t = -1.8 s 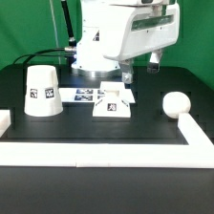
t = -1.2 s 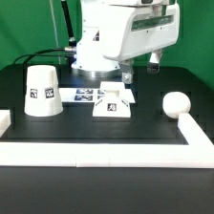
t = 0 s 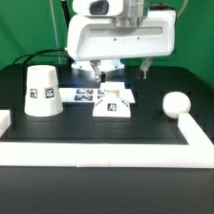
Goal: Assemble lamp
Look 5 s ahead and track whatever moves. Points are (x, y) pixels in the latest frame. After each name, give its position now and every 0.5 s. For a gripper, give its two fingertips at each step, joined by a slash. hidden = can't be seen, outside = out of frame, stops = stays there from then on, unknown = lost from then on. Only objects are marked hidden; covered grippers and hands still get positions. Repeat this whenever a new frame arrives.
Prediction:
white lamp base: (112, 102) (112, 102) (112, 102) (112, 102) (112, 102) (112, 102) (112, 102) (112, 102) (112, 102) (123, 110) (134, 117)
gripper: (103, 82)/(137, 79) (101, 80)/(136, 79) (95, 81)/(128, 81) (96, 82)/(129, 81) (96, 82)/(128, 82) (96, 86)/(127, 86) (96, 91)/(127, 91) (100, 92)/(123, 92) (100, 92)/(123, 92) (109, 98)/(134, 98) (119, 106)/(145, 105)

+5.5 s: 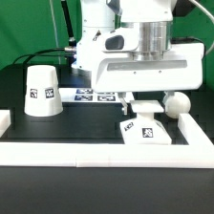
white lamp base: (146, 125) (157, 131) (169, 135) stops
gripper: (130, 114)/(158, 112) (142, 121)/(172, 119) (153, 125)/(184, 123) (152, 125)/(187, 123) (150, 113)/(188, 111) (157, 97)/(191, 94) (166, 95)/(198, 92) (166, 96)/(198, 94) (162, 95)/(193, 93) (161, 96)/(191, 95) (160, 97)/(190, 96)

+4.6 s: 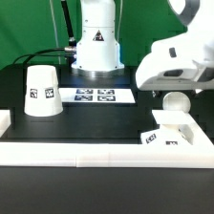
white lamp bulb: (177, 105) (177, 105) (177, 105) (175, 105) (175, 105) (172, 98) (167, 83) (168, 83) (161, 76) (156, 67) (154, 63)
gripper: (160, 96)/(190, 94) (162, 99)/(192, 98) (161, 106)/(191, 105) (159, 109)/(187, 108) (160, 109)/(184, 108) (157, 104)/(181, 101) (150, 85)/(176, 81) (152, 91)/(178, 87) (148, 83)/(174, 78) (140, 62)/(169, 59) (139, 68)/(166, 66)

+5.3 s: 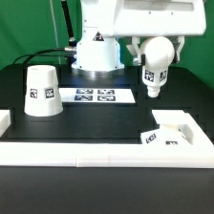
white lamp bulb: (156, 63) (156, 64) (157, 65) (165, 67) (172, 69) (175, 71) (177, 75) (176, 83) (176, 89) stops
gripper: (143, 65)/(170, 63) (144, 63)/(171, 63) (148, 63)/(173, 65) (150, 65)/(174, 67) (161, 68)/(184, 69) (167, 69)/(190, 71) (166, 72)/(189, 74) (164, 81)/(187, 81) (166, 86)/(189, 87) (167, 85)/(190, 86) (165, 77)/(193, 80)

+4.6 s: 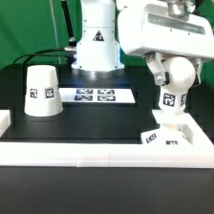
white lamp bulb: (176, 89) (174, 88) (168, 89) (171, 88) (173, 87) (173, 87) (172, 87) (174, 87) (173, 87) (173, 88) (172, 89)
gripper: (168, 83)/(190, 85) (164, 75)/(192, 78) (160, 67)/(188, 71) (163, 72)/(192, 72) (163, 76)/(192, 71) (158, 80)/(186, 75) (160, 80)/(184, 76) (158, 79)/(189, 76) (155, 78)/(191, 78) (156, 79)/(190, 80) (159, 79)/(187, 81)

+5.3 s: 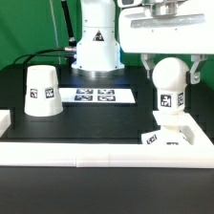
gripper: (157, 80)/(189, 83) (153, 83)/(195, 82) (151, 86)/(192, 82) (154, 87)/(188, 81) (159, 88)/(186, 81) (163, 88)/(181, 82) (161, 88)/(185, 83) (156, 87)/(189, 85) (153, 86)/(190, 87) (155, 85)/(189, 88) (162, 85)/(188, 90)

